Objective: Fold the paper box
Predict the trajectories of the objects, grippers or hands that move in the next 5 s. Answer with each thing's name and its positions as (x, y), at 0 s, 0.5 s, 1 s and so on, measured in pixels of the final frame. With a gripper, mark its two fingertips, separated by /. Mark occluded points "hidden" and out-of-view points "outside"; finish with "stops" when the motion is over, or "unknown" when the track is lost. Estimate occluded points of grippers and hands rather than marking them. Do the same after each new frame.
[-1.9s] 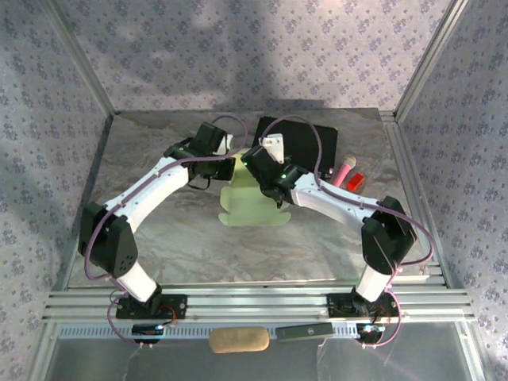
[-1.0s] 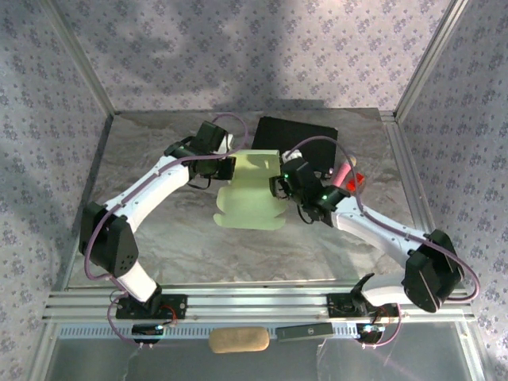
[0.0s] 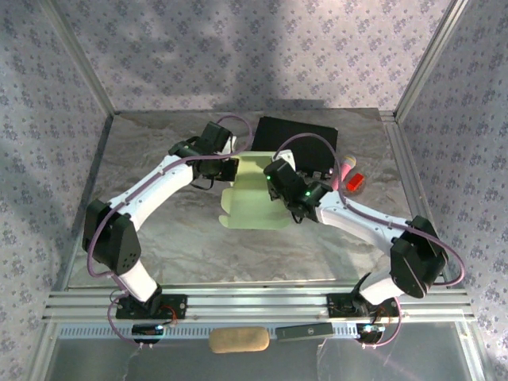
light green paper box: (255, 193) (258, 191) (260, 189) (263, 188) (258, 190) (257, 190) (251, 194) (244, 208) (245, 215) (246, 219) (248, 221)
robot's left gripper: (232, 173)/(232, 173) (232, 172)/(233, 172) (234, 170)/(235, 170) (236, 171)/(236, 171) (234, 171)/(235, 171) (230, 170)/(231, 170) (228, 172)/(228, 172) (226, 187)/(226, 187) (224, 193)/(225, 193) (228, 199)/(228, 199) (229, 199)/(230, 199)
robot's right gripper: (281, 178)/(282, 178) (281, 176)/(285, 175) (285, 172)/(287, 171) (288, 169)/(289, 169) (283, 172)/(300, 171) (285, 165)/(304, 164) (278, 168)/(297, 161) (283, 181)/(301, 177) (275, 208)/(293, 209) (270, 206)/(284, 210) (274, 205)/(283, 208)

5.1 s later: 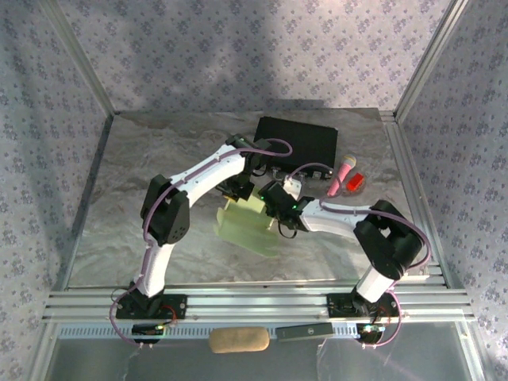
robot's left gripper: (230, 199)/(230, 199) (231, 199)/(231, 199) (233, 196)/(234, 196) (234, 194)/(234, 194) (231, 191)/(242, 197) (233, 187)/(242, 193) (240, 189)/(241, 190) (235, 185)/(242, 189) (238, 180)/(244, 183) (238, 184)/(240, 185) (239, 184)/(239, 184)
robot's right gripper: (274, 204)/(281, 206) (278, 203)/(279, 204) (272, 200)/(284, 203) (274, 203)/(285, 206) (280, 212)/(280, 212) (281, 213)/(281, 213) (279, 214)/(280, 214) stops

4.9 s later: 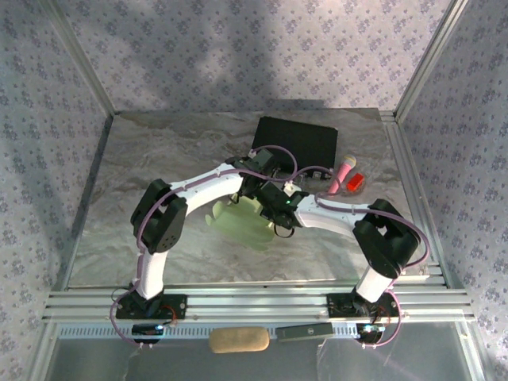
robot's left gripper: (239, 184)/(239, 184) (229, 183)/(242, 189) (226, 188)/(237, 193) (229, 191)/(235, 195) (233, 193)/(234, 193) (225, 190)/(238, 196) (223, 184)/(231, 186) (231, 196)/(236, 197) (232, 196)/(236, 197) (233, 196)/(236, 197) (232, 189)/(245, 193)

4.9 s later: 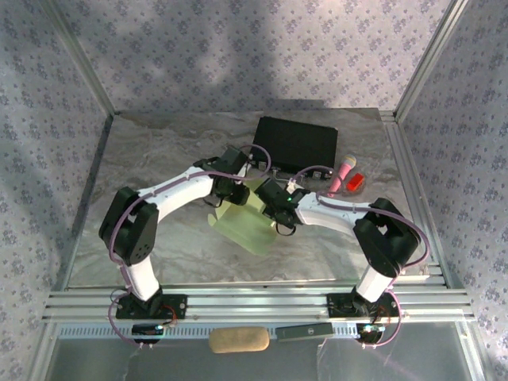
light green paper box: (246, 217) (257, 212) (264, 208) (266, 212) (267, 215) (264, 213) (260, 210) (262, 225) (261, 218) (261, 211) (261, 211)
robot's left gripper: (232, 194)/(242, 198) (207, 167)/(231, 166) (204, 192)/(227, 189) (216, 208)/(239, 208) (224, 214)/(245, 213) (240, 208)/(241, 208) (247, 192)/(247, 192) (257, 203)/(257, 203) (258, 187)/(260, 201) (215, 185)/(229, 195) (219, 192)/(231, 200)
robot's right gripper: (279, 213)/(279, 213) (278, 219)/(278, 220) (276, 234)/(276, 234) (273, 220)/(279, 238) (289, 196)/(302, 207) (295, 205)/(306, 209) (304, 206)/(315, 210) (309, 209)/(320, 213) (306, 213)/(317, 215) (303, 211)/(315, 212) (296, 202)/(310, 201)

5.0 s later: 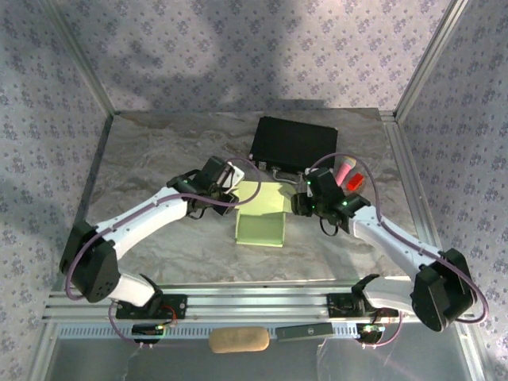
light green paper box: (261, 211) (257, 210) (261, 205) (261, 205) (258, 206) (253, 195) (251, 190) (252, 193) (251, 192) stops
robot's left gripper: (220, 192)/(231, 201) (225, 194)/(231, 198) (229, 196)/(231, 197) (228, 195)/(232, 198) (221, 196)/(230, 200) (220, 193)/(227, 194) (210, 177)/(220, 179) (226, 176)/(233, 180) (218, 170)/(226, 175) (226, 169)/(229, 171) (228, 171)/(229, 172)
robot's right gripper: (295, 202)/(309, 201) (288, 201)/(299, 200) (283, 200)/(294, 198) (281, 189)/(292, 185) (280, 188)/(284, 187) (280, 194)/(281, 194) (282, 194)/(282, 194) (282, 193)/(283, 193) (281, 191)/(281, 191) (281, 191)/(281, 191) (278, 187)/(278, 187)

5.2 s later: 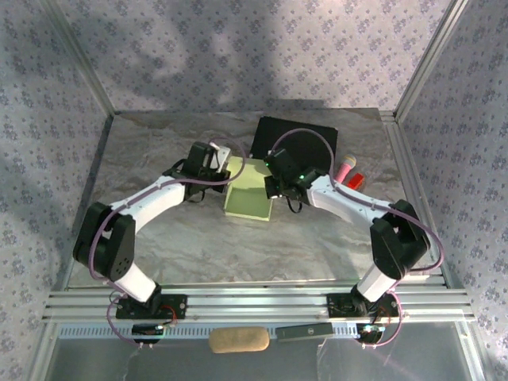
light green paper box: (249, 188) (247, 188) (248, 193) (248, 194) (248, 196) (252, 200) (256, 203) (258, 205) (259, 206) (260, 203) (263, 200)
robot's left gripper: (226, 176)/(226, 176) (224, 180)/(224, 180) (227, 186)/(227, 186) (228, 182)/(228, 182) (229, 192)/(229, 192) (231, 196)/(231, 196) (233, 199)/(233, 199) (235, 201)/(235, 201) (236, 203)/(236, 203) (229, 207)/(239, 208) (205, 208)/(219, 203)
robot's right gripper: (275, 184)/(275, 184) (269, 183)/(269, 183) (270, 187)/(271, 187) (270, 188)/(270, 188) (272, 192)/(272, 192) (270, 200)/(279, 198) (281, 211)/(293, 212) (275, 201)/(283, 211) (267, 192)/(270, 202) (265, 196)/(265, 197) (272, 207)/(272, 207)

